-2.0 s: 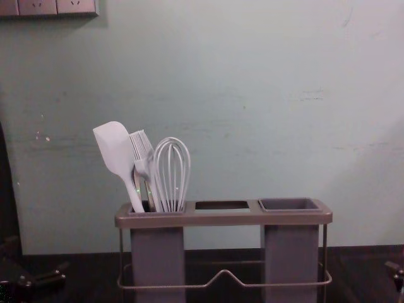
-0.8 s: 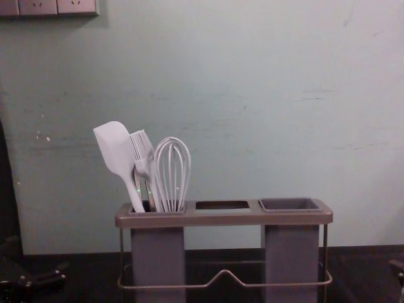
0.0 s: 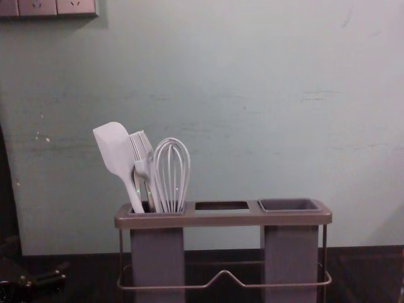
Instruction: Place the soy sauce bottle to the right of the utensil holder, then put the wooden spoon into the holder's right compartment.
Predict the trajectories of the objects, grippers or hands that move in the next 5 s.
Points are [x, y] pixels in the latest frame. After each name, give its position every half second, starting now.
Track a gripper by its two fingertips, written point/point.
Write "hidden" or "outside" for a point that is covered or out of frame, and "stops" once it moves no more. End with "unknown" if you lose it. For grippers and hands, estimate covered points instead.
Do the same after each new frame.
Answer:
right gripper: outside outside outside outside [384, 273]/[403, 256] [390, 267]/[403, 254] [399, 259]/[403, 251] outside outside outside [390, 204]/[403, 194]

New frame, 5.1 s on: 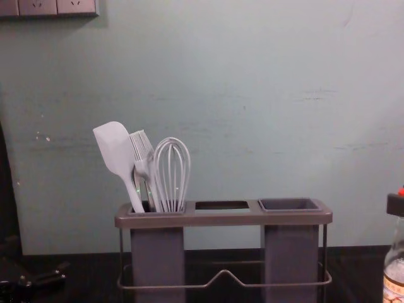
soy sauce bottle with red cap: [401, 252] [389, 250] [377, 249] [368, 250] [363, 251] [360, 254] stops
right gripper: [390, 204]/[403, 194] [373, 200]/[389, 191] [359, 198]/[375, 190] [350, 199]/[366, 192] [345, 200]/[362, 193] [341, 197]/[363, 189] [343, 182]/[376, 170] [349, 187]/[387, 168] [349, 229]/[389, 214] [344, 284]/[388, 281] outside

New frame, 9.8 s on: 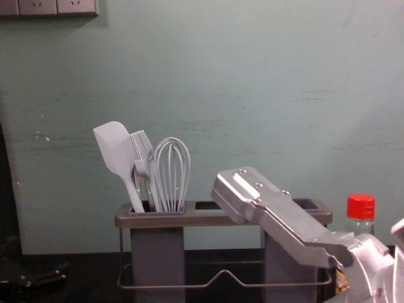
wooden spoon: hidden hidden hidden hidden hidden hidden [342, 299] [359, 282] [357, 239] [351, 216] [358, 212]
right gripper: outside outside outside outside outside outside outside [304, 240]/[367, 208] [296, 200]/[359, 170] [291, 174]/[353, 145] [298, 165]/[361, 139]

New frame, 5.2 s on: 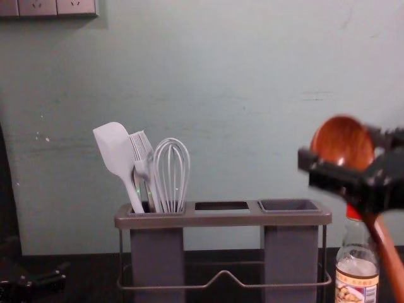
wooden spoon: [362, 208] [362, 102] [343, 61] [315, 58] [290, 66] [277, 84] [275, 98] [277, 118] [277, 140] [277, 161] [273, 181]
right gripper: [303, 159]/[367, 134] [307, 50]/[372, 32] [294, 7]/[352, 0] [273, 6]/[325, 2] [253, 18]/[304, 8] [243, 37]/[292, 25] [241, 51]/[290, 39] [244, 70]/[293, 58] [243, 93]/[292, 80] [245, 112]/[293, 98] [246, 119]/[295, 104]

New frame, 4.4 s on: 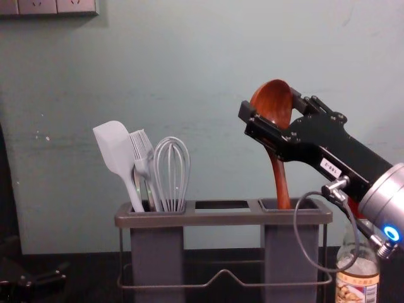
wooden spoon: [278, 157] [274, 177] [270, 196] [268, 204] stops
right gripper: [244, 110]/[293, 97] [246, 118]/[295, 102] [247, 125]/[297, 108] [265, 122]/[318, 105] [294, 114]/[352, 98] [357, 110]/[403, 95] outside outside outside [388, 217]/[403, 205] [370, 220]/[401, 209]

